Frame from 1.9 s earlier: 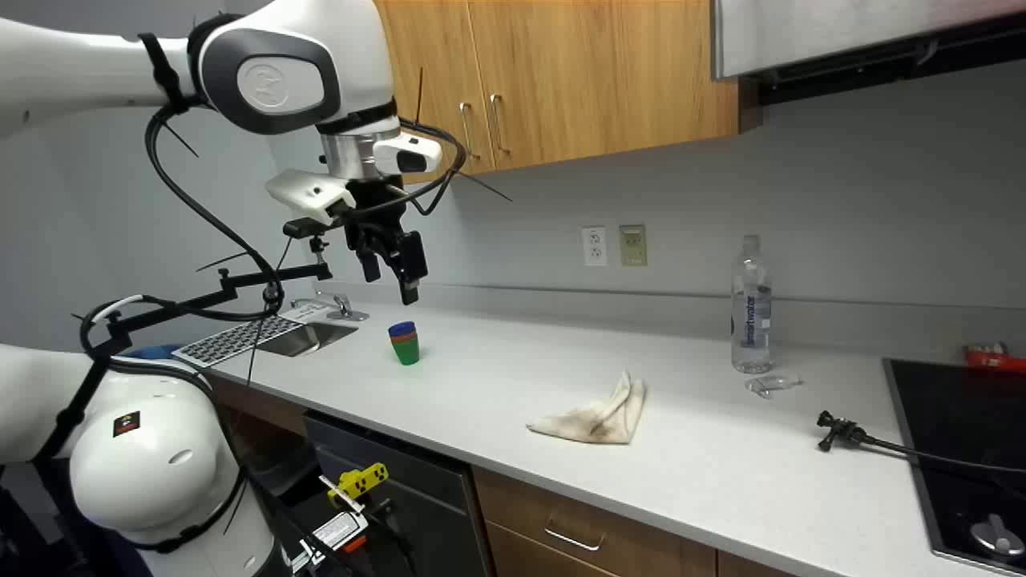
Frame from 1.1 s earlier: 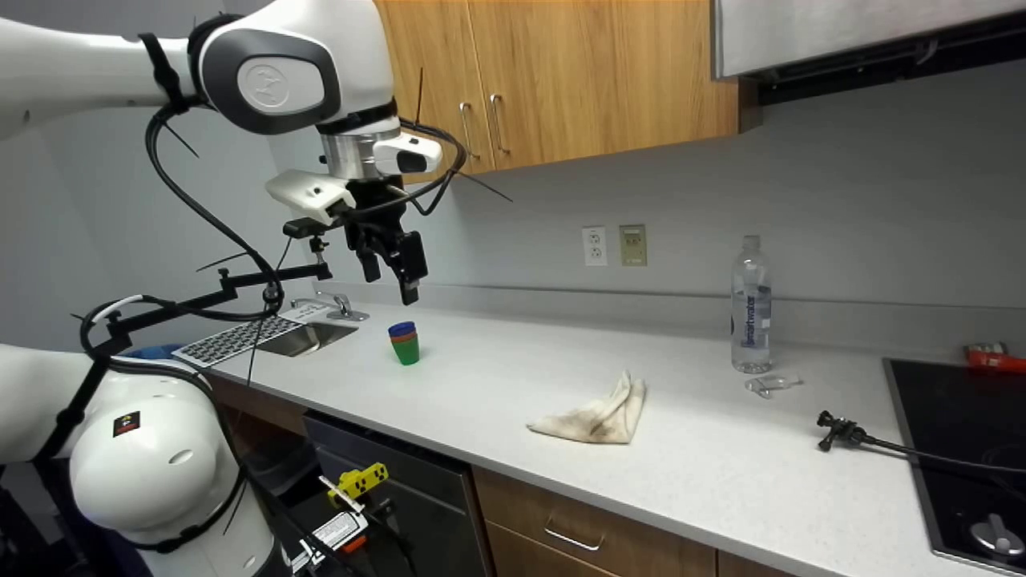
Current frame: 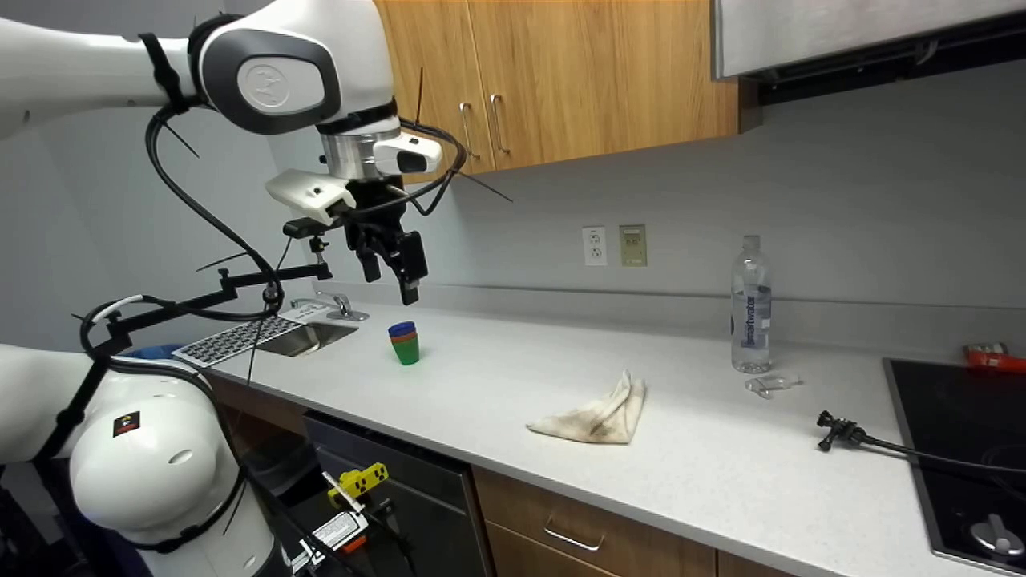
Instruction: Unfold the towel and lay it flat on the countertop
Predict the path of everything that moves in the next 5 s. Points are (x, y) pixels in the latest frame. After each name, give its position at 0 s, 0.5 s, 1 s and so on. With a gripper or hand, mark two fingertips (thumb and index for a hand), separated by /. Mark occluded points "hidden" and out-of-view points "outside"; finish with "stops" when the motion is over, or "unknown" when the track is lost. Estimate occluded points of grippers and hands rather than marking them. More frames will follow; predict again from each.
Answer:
operator's hand: outside outside outside outside (27, 470)/(45, 497) (16, 442)/(35, 467) outside outside outside (58, 430)/(71, 447) (62, 444)/(73, 459)
gripper: (412, 301)/(378, 282) (416, 302)/(381, 285) (468, 290)/(437, 285) (477, 289)/(445, 285) (527, 298)/(494, 294) (554, 314)/(521, 307) (569, 321)/(536, 314) (601, 335)/(567, 326) (612, 343)/(577, 338) (635, 364)/(599, 361) (631, 363)/(595, 359)

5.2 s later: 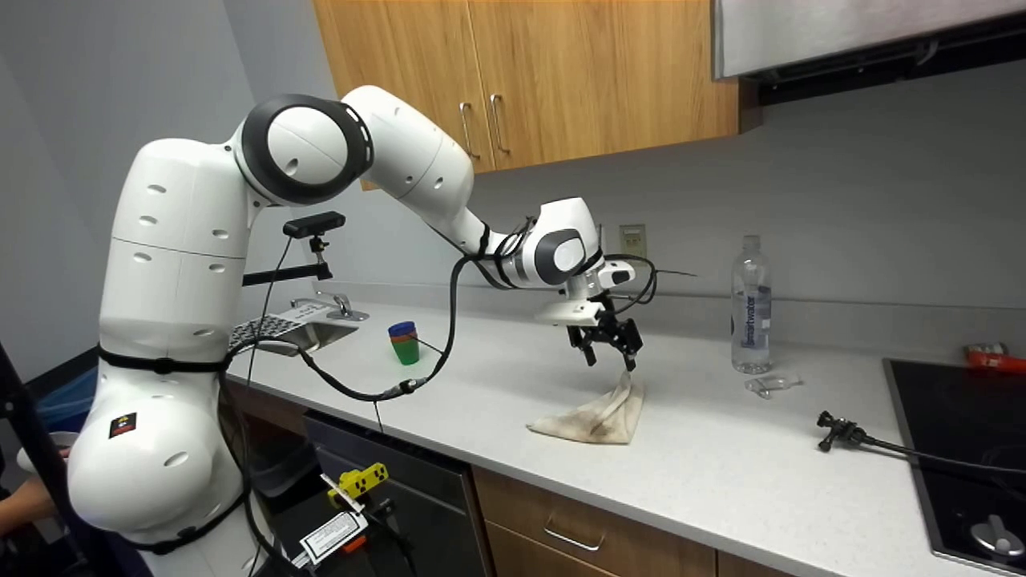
stained beige towel: (598, 417) (598, 417) (598, 417) (598, 417) (600, 417) (600, 415) (598, 418) (595, 421) (585, 431) (577, 450) (577, 450)
operator's hand: (64, 452)/(74, 466) outside outside outside (19, 441)/(37, 460) outside outside outside outside outside outside
gripper: (632, 369)/(596, 365) (641, 373)/(605, 369) (641, 383)/(611, 378) (633, 392)/(624, 390) (636, 384)/(635, 384) (618, 373)/(617, 373) (584, 395)/(582, 395) (553, 418)/(552, 417) (526, 431)/(520, 430) (502, 407)/(478, 406) (549, 370)/(514, 371)

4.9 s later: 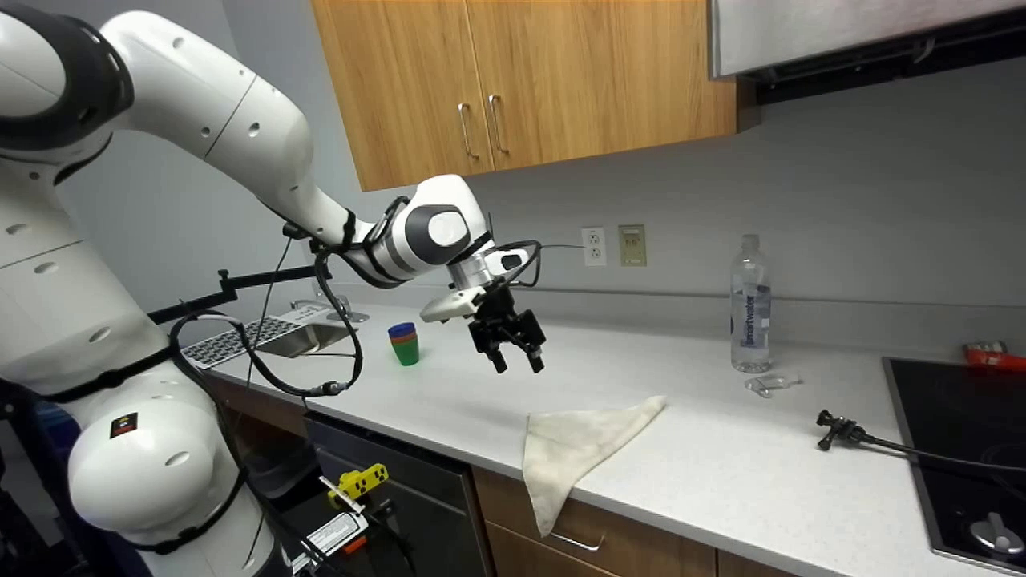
stained beige towel: (577, 450) (577, 450) (577, 450) (577, 450) (577, 450) (577, 450) (578, 450) (584, 445) (594, 433) (604, 422) (604, 422)
operator's hand: outside outside outside outside (4, 483)/(20, 497) (25, 499)/(49, 513) (42, 506)/(62, 523) (56, 498)/(71, 516) (63, 468)/(75, 485) (69, 441)/(79, 457) outside
gripper: (538, 369)/(504, 371) (567, 374)/(530, 374) (567, 375)/(532, 374) (579, 382)/(546, 380) (580, 407)/(568, 404) (591, 415)/(591, 415) (603, 422)/(603, 422) (613, 420)/(613, 420) (626, 404)/(625, 404) (630, 390)/(630, 390) (611, 390)/(610, 390)

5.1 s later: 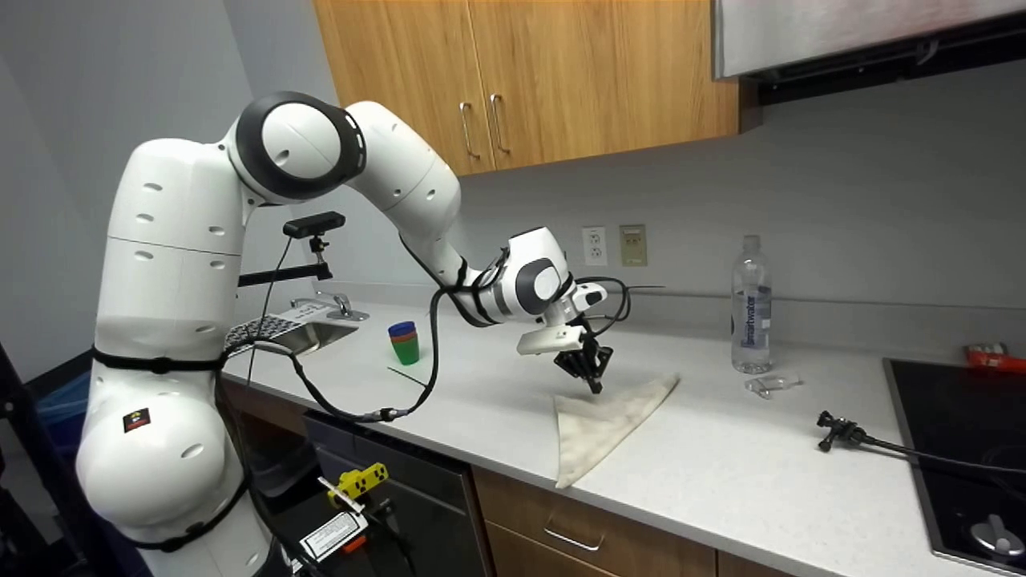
operator's hand: outside outside outside outside outside (8, 457)/(29, 468) (7, 453)/(28, 465) (6, 451)/(27, 464) (9, 456)/(30, 470) (20, 474)/(29, 489) (33, 497)/(26, 513)
gripper: (600, 391)/(599, 391) (571, 396)/(564, 397) (570, 391)/(543, 399) (574, 398)/(541, 411) (581, 403)/(549, 417) (594, 403)/(562, 418) (601, 408)/(569, 423) (602, 407)/(570, 422) (607, 407)/(579, 421) (607, 414)/(599, 420) (615, 416)/(614, 417)

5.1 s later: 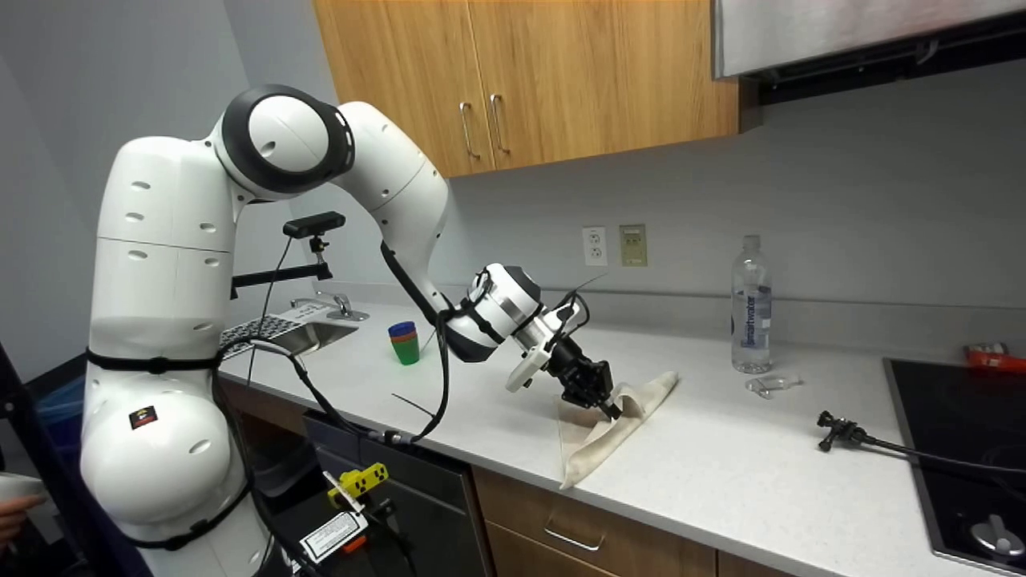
stained beige towel: (611, 423) (619, 426) (628, 431) (636, 436) (636, 436) (636, 436) (636, 436) (636, 436) (634, 434) (620, 426) (593, 413)
operator's hand: (35, 500)/(26, 516) (38, 535)/(26, 548) (37, 513)/(20, 528) (33, 476)/(13, 493) (11, 452)/(17, 466) (12, 447)/(26, 465) (21, 454)/(34, 475) (29, 463)/(42, 487) (43, 456)/(54, 480) (64, 432)/(70, 453) (69, 419)/(72, 443)
gripper: (618, 416)/(618, 416) (657, 424)/(657, 424) (675, 448)/(674, 449) (680, 436)/(663, 446) (654, 389)/(627, 403) (622, 396)/(608, 397) (589, 404)/(589, 404) (579, 407)/(578, 407) (575, 413)/(574, 413) (562, 404)/(562, 404) (538, 391)/(537, 390)

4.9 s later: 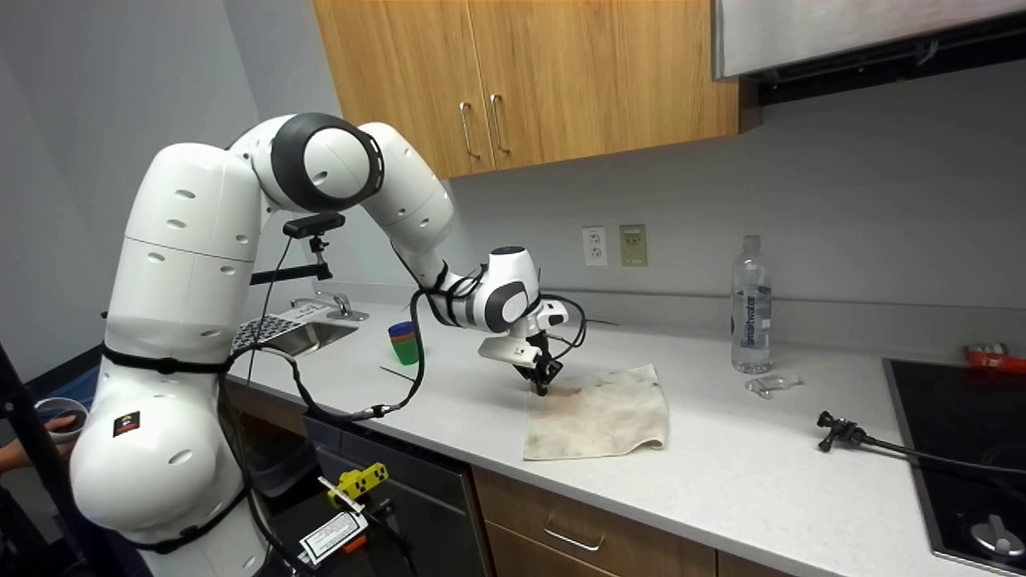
stained beige towel: (598, 415) (580, 406) (566, 399) (559, 397) (552, 398) stops
gripper: (544, 394)/(544, 394) (524, 384)/(524, 384) (519, 382)/(518, 382) (507, 383)/(507, 383) (496, 391)/(496, 391) (496, 394)/(495, 394) (504, 382)/(504, 382) (503, 369)/(503, 369) (495, 359)/(495, 359) (491, 343)/(491, 343) (496, 316)/(488, 318)

